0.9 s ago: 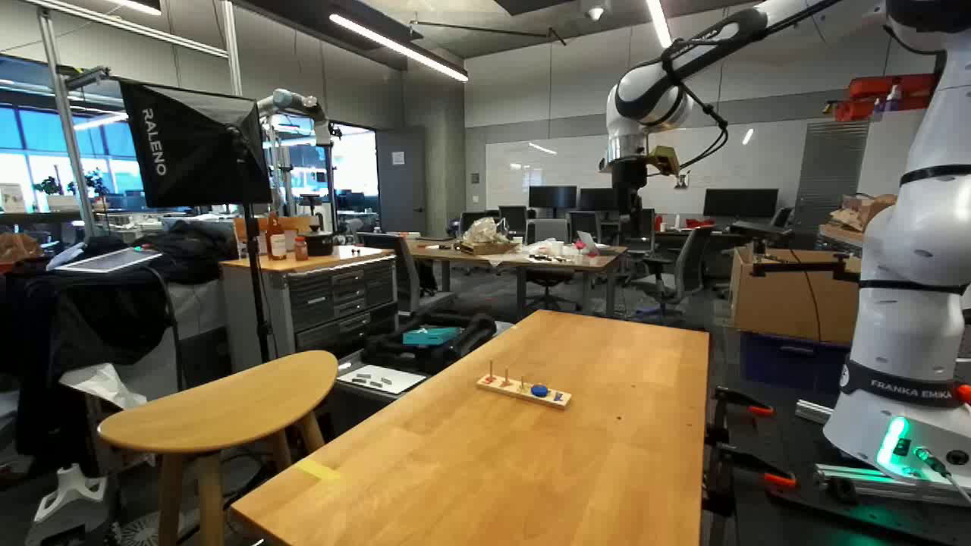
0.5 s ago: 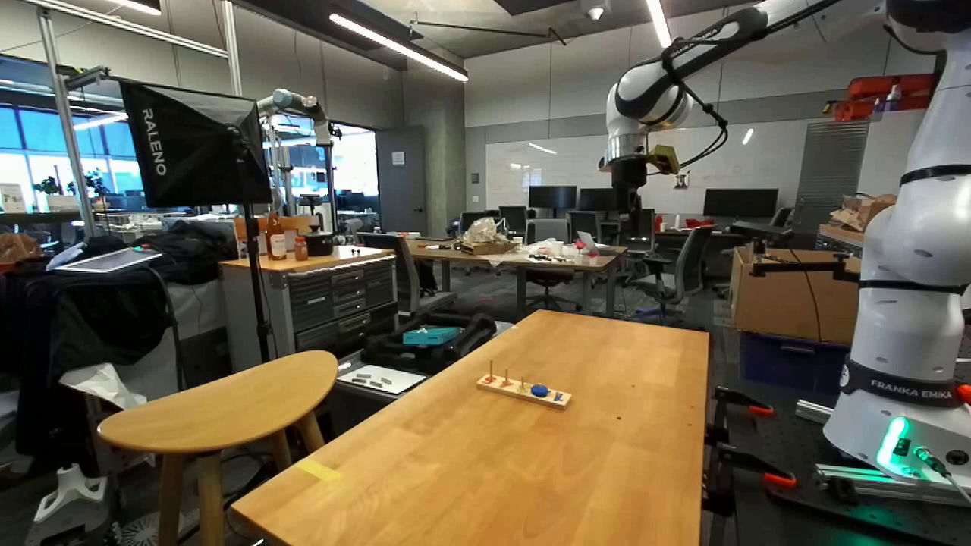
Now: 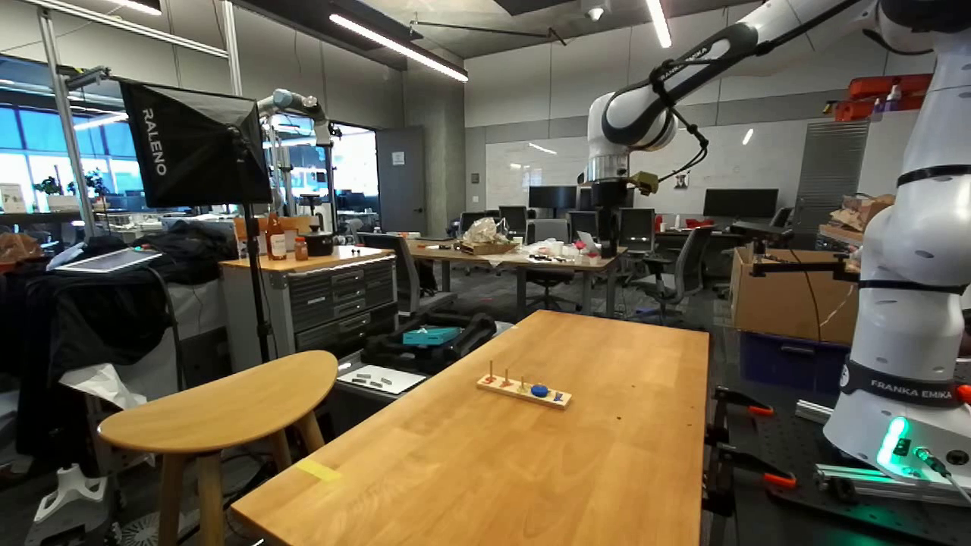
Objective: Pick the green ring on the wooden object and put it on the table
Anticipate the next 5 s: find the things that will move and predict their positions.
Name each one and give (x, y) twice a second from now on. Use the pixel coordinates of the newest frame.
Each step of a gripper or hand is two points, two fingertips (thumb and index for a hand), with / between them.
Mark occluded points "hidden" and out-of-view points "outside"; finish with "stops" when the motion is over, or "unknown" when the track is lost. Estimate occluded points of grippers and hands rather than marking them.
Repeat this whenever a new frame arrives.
blue ring: (540, 391) (540, 391) (540, 391) (540, 392) (539, 392) (534, 395) (530, 396) (526, 385) (519, 366) (523, 340) (552, 344)
human hand: (856, 252)/(848, 259) (823, 277)/(808, 285) (808, 280)/(792, 289) (800, 279)/(783, 288) (795, 279)/(779, 288) (794, 279)/(778, 287) (795, 279)/(778, 287) (805, 278)/(789, 285) (822, 277)/(807, 283) (827, 289)/(814, 297) (816, 315)/(801, 322)
gripper: (613, 256)/(608, 258) (584, 313)/(581, 325) (568, 358)/(562, 373) (552, 379)/(544, 395) (544, 385)/(535, 401) (534, 392)/(529, 402) (535, 389)/(528, 402) (531, 390)/(526, 398) (526, 380)/(521, 387) (525, 338)/(518, 344) (558, 342)/(551, 349)

